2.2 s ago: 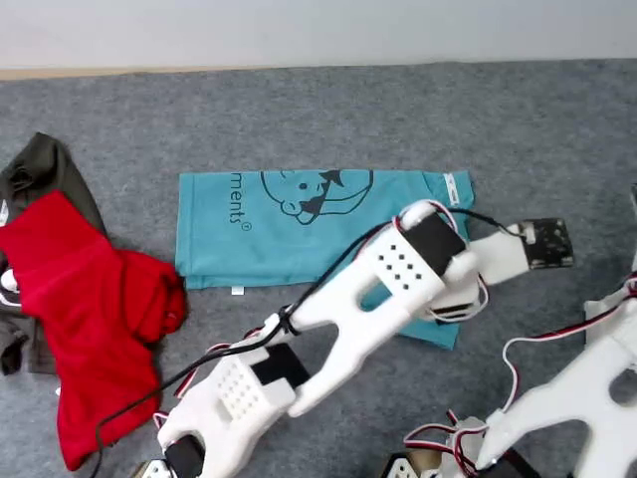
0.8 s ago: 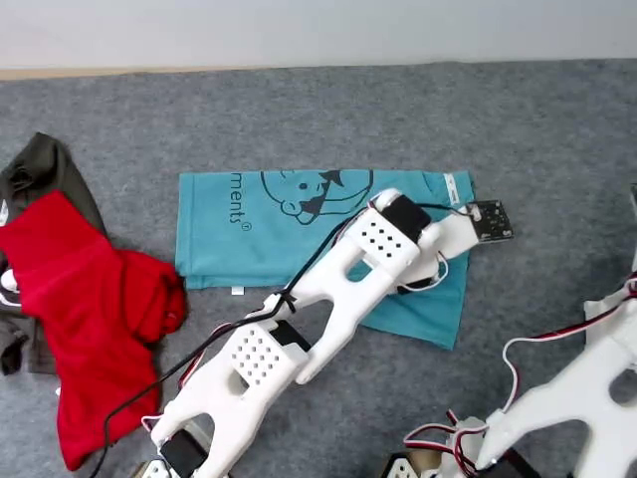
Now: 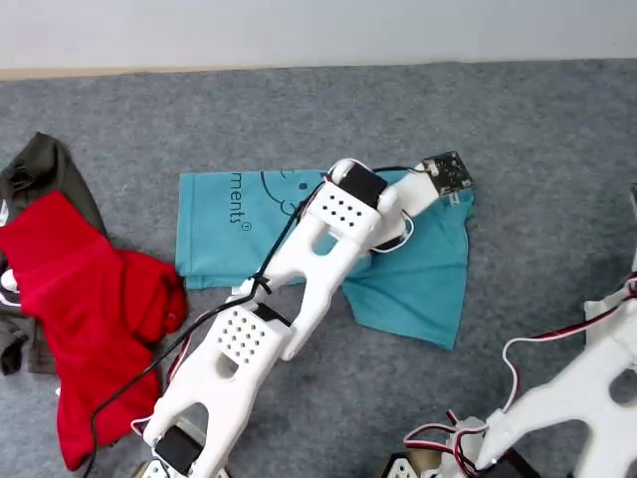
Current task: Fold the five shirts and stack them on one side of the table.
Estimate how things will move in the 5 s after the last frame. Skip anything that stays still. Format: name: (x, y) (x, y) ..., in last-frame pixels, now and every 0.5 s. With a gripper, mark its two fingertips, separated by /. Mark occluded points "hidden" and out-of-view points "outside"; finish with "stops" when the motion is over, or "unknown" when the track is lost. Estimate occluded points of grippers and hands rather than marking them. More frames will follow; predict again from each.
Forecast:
left gripper: (367, 238)/(375, 244) (360, 227)/(368, 233) (354, 233)/(362, 239) (348, 238)/(356, 244) (351, 246)/(359, 253) (388, 262)/(398, 271) (409, 289)/(419, 300) (418, 324)/(429, 337) (426, 308)/(432, 314) (399, 251)/(405, 257) (391, 231)/(398, 237)
right gripper: (595, 333)/(601, 325) (595, 333)/(601, 325) (595, 333)/(601, 325) (595, 333)/(601, 325) (595, 333)/(601, 325) (595, 333)/(601, 325) (595, 333)/(601, 325) (595, 333)/(601, 325) (595, 333)/(601, 325) (595, 333)/(601, 325) (585, 341)/(593, 335)

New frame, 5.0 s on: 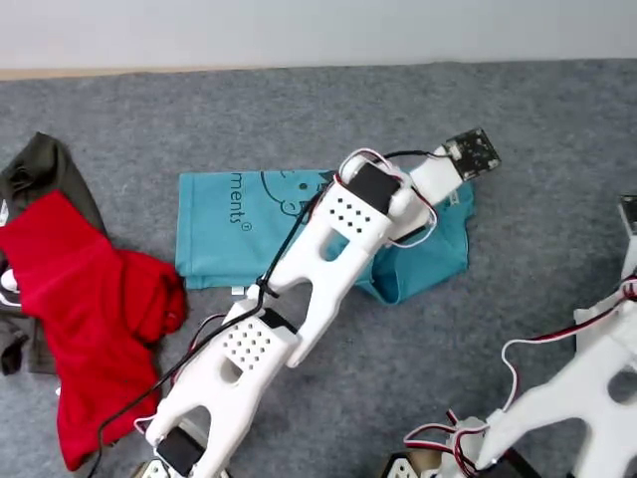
left gripper: (391, 231)/(398, 237) (358, 218)/(370, 226) (356, 231)/(369, 241) (375, 262)/(388, 273) (387, 283)/(400, 295) (391, 291)/(403, 302) (386, 294)/(397, 304) (383, 299)/(393, 308) (379, 292)/(389, 300) (371, 275)/(381, 283) (363, 258)/(373, 265)

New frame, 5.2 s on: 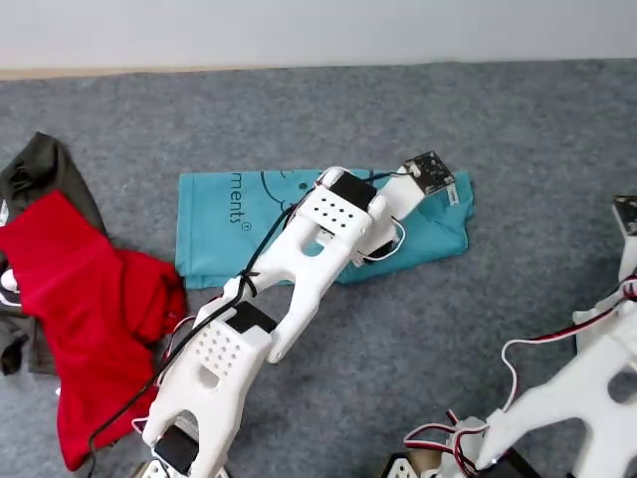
left gripper: (359, 251)/(370, 258) (340, 230)/(352, 237) (341, 236)/(353, 242) (354, 259)/(364, 265) (350, 241)/(360, 247) (285, 216)/(297, 219) (174, 194)/(191, 193) (160, 207)/(183, 205) (171, 229)/(202, 231) (182, 234)/(214, 234) (197, 225)/(206, 226)
right gripper: (583, 343)/(591, 337) (583, 343)/(591, 337) (584, 347)/(592, 341) (586, 354)/(594, 349) (586, 354)/(594, 349) (554, 338)/(563, 334) (501, 311)/(511, 309) (470, 291)/(480, 289) (498, 295)/(508, 295) (514, 301)/(524, 302) (514, 301)/(524, 302)

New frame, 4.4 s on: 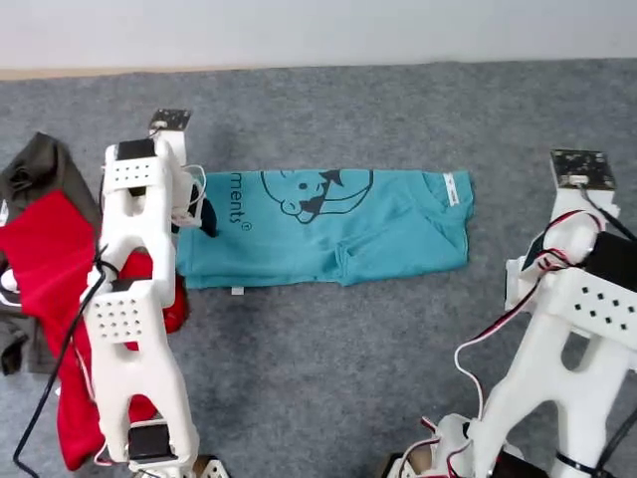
teal printed T-shirt: (322, 226) (322, 226) (315, 221) (335, 219) (361, 217) (377, 212) (385, 210) (390, 218) (396, 238) stops
left gripper: (178, 235)/(215, 235) (199, 230)/(208, 231) (187, 206)/(196, 206) (234, 193)/(242, 195) (311, 198)/(319, 202) (364, 200)/(372, 204) (394, 204)/(400, 209) (403, 206)/(413, 213) (397, 200)/(414, 213) (321, 162)/(337, 170) (254, 149)/(268, 153)
right gripper: (514, 301)/(524, 302) (514, 301)/(524, 302) (514, 302)/(524, 303) (518, 303)/(528, 304) (534, 310)/(544, 312) (549, 327)/(559, 329) (551, 330)/(561, 332) (551, 330)/(561, 332) (551, 330)/(561, 332) (528, 312)/(539, 313) (481, 268)/(495, 268)

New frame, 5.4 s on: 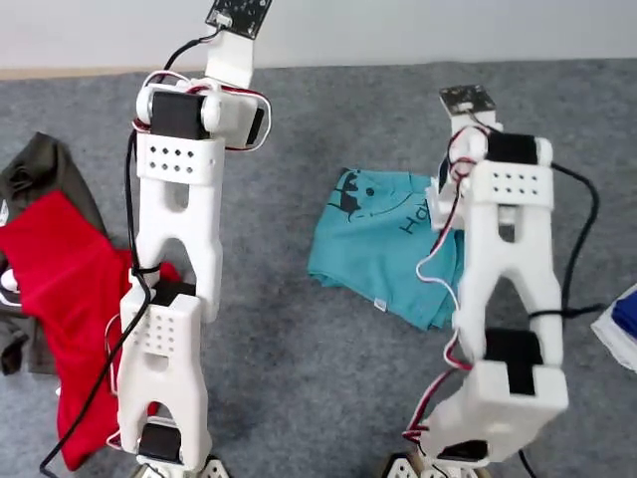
teal printed T-shirt: (397, 242) (397, 242) (397, 242) (398, 242) (398, 240) (397, 239) (391, 229) (390, 222) stops
left gripper: (235, 145)/(248, 148) (219, 149)/(231, 152) (218, 149)/(230, 152) (218, 149)/(230, 152) (219, 154)/(231, 157) (219, 155)/(231, 158) (219, 155)/(231, 158) (219, 155)/(231, 158) (219, 155)/(231, 158) (256, 156)/(270, 161) (310, 181)/(332, 194)
right gripper: (447, 229)/(465, 227) (441, 223)/(466, 227) (449, 224)/(475, 230) (457, 229)/(472, 233) (458, 225)/(467, 227) (453, 225)/(462, 227) (439, 196)/(448, 196) (438, 181)/(447, 180) (440, 177)/(458, 176) (448, 176)/(466, 174) (496, 200)/(509, 201)

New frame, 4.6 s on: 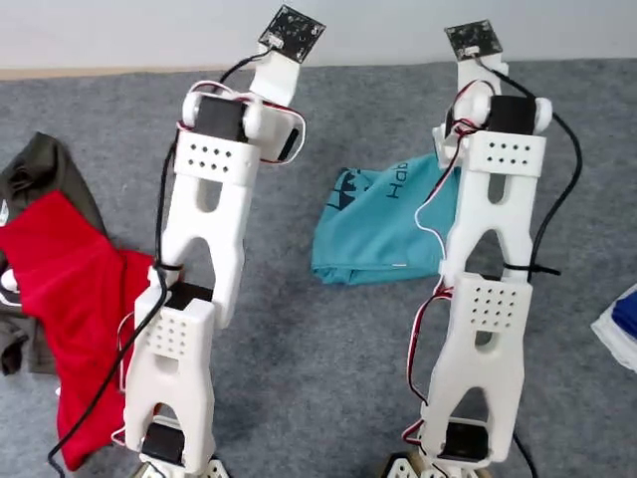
left gripper: (266, 156)/(280, 161) (320, 187)/(345, 202) (331, 196)/(355, 208) (335, 200)/(351, 207) (328, 199)/(339, 204) (309, 191)/(319, 196) (284, 179)/(295, 183) (206, 161)/(217, 162) (199, 162)/(210, 164) stops
right gripper: (450, 175)/(467, 174) (508, 206)/(520, 208) (542, 240)/(554, 243) (556, 257)/(567, 260) (555, 259)/(566, 262) (523, 262)/(534, 263) (469, 266)/(480, 266) (396, 261)/(409, 263) (389, 212)/(412, 215) (391, 231)/(437, 239) (388, 245)/(453, 262)

